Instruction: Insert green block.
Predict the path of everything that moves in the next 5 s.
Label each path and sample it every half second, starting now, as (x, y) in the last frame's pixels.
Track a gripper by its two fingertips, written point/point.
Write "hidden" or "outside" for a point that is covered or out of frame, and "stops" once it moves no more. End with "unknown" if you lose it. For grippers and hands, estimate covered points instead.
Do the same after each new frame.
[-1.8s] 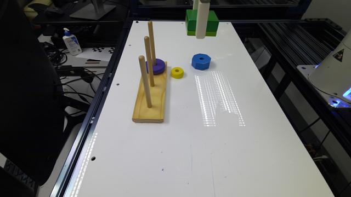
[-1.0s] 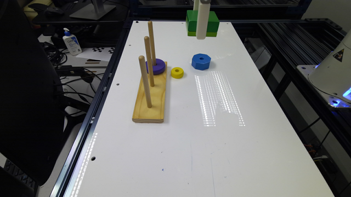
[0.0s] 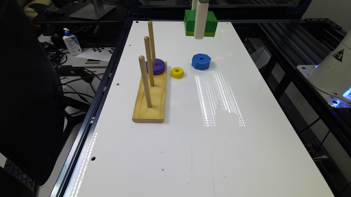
two-tone green block: (200, 24) (187, 25) (174, 26) (158, 29) (136, 35) (137, 40) (138, 45) (139, 46) (141, 46) (143, 47) (145, 50)
white robot gripper: (199, 38)/(194, 27) (185, 39)/(182, 28) (171, 41)/(171, 29) (155, 44)/(158, 31) (133, 50)/(140, 36) (133, 55)/(140, 41) (134, 61)/(140, 47) (136, 62)/(142, 48) (138, 62)/(144, 48) (141, 64)/(146, 49) (143, 67)/(148, 52)

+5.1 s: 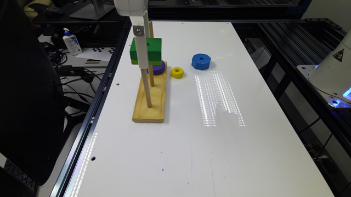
two-tone green block: (146, 51) (147, 53) (147, 53) (147, 53) (146, 50) (146, 49) (144, 49) (143, 49) (142, 52) (142, 56) (142, 59)
white robot gripper: (144, 67)/(149, 53) (145, 70)/(150, 55) (145, 70)/(150, 55) (145, 69)/(150, 55) (144, 66)/(149, 52) (144, 65)/(148, 51) (141, 65)/(146, 51) (140, 64)/(146, 51) (140, 67)/(145, 54) (140, 71)/(145, 57) (140, 74)/(145, 60)

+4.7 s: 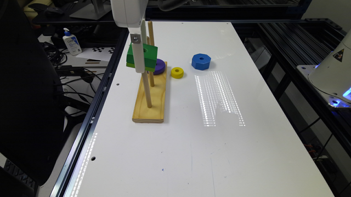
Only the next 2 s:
two-tone green block: (142, 57) (142, 60) (143, 65) (143, 70) (144, 71)
white robot gripper: (140, 72)/(145, 58) (140, 75)/(145, 61) (140, 80)/(145, 66) (141, 85)/(145, 71) (141, 86)/(145, 72)

